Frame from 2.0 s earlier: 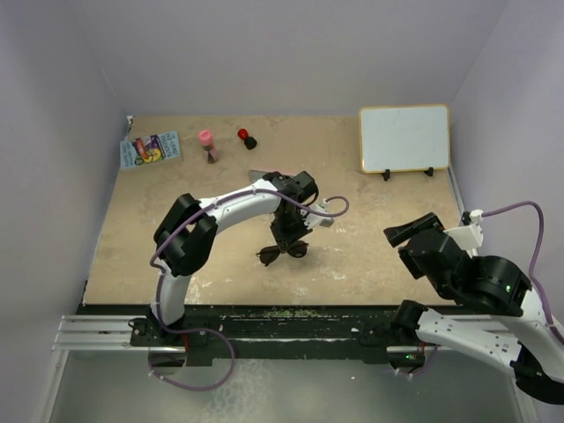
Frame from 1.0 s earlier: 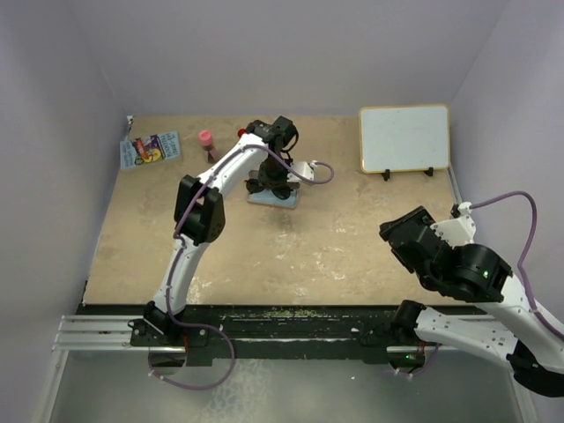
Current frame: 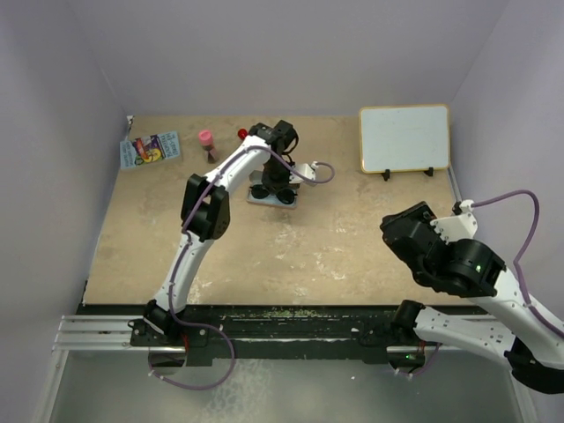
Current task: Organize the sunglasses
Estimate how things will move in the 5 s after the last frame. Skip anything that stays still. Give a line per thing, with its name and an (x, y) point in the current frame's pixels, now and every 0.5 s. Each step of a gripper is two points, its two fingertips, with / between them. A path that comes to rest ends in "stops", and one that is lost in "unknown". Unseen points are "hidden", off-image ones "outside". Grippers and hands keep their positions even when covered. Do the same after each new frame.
robot's left gripper: (275, 194)/(275, 194) (273, 192)/(273, 193) (274, 193)/(273, 194) (274, 192)/(274, 197) (275, 192)/(276, 205) (269, 188)/(272, 204) (266, 176)/(274, 200) (257, 178)/(267, 203) (237, 157)/(255, 181) (215, 133)/(241, 154) (217, 147)/(242, 163)
robot's right gripper: (386, 217)/(400, 236) (383, 216)/(398, 235) (379, 214)/(396, 234) (376, 211)/(394, 234) (363, 206)/(386, 229) (344, 204)/(369, 224) (330, 207)/(356, 226) (307, 216)/(332, 230) (319, 196)/(338, 208) (302, 185)/(318, 190) (304, 199)/(313, 201)

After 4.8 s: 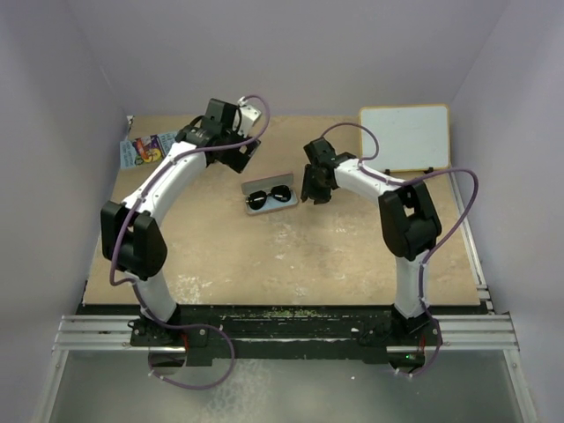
black sunglasses: (269, 197) (269, 197) (269, 197) (269, 198) (269, 198) (268, 198) (267, 199) (265, 207) (264, 216) hidden hidden
pink glasses case: (270, 195) (270, 195) (270, 195) (269, 195) (269, 196) (268, 194) (267, 197) (265, 207) (264, 216) (263, 221) (259, 225)
robot's left gripper: (216, 147)/(241, 164) (221, 144)/(245, 160) (226, 142)/(250, 158) (231, 146)/(254, 162) (234, 153)/(256, 169) (247, 164)/(247, 164) (261, 182)/(261, 182) (263, 193)/(263, 193) (260, 202)/(260, 202) stops
robot's right gripper: (304, 200)/(314, 202) (297, 198)/(307, 200) (295, 201)/(302, 202) (298, 201)/(298, 202) (297, 201)/(297, 201) (297, 201)/(297, 201) (295, 201)/(295, 201) (292, 205)/(292, 205) (289, 208)/(289, 208) (288, 210)/(288, 210) (284, 216)/(286, 218)

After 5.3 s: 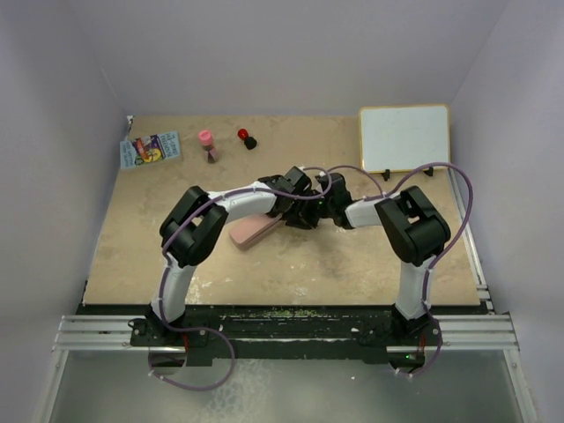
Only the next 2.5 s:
pink glasses case: (256, 228) (251, 232) (250, 233) (249, 234) stops
robot's left gripper: (261, 204)/(261, 204) (270, 201)/(270, 201) (275, 211)/(278, 214) (272, 217)/(278, 224) (265, 202)/(272, 211) (193, 145)/(225, 167)
robot's right gripper: (280, 219)/(285, 224) (276, 223)/(281, 228) (275, 223)/(281, 228) (275, 223)/(281, 228) (285, 220)/(296, 226) (351, 168)/(381, 175)

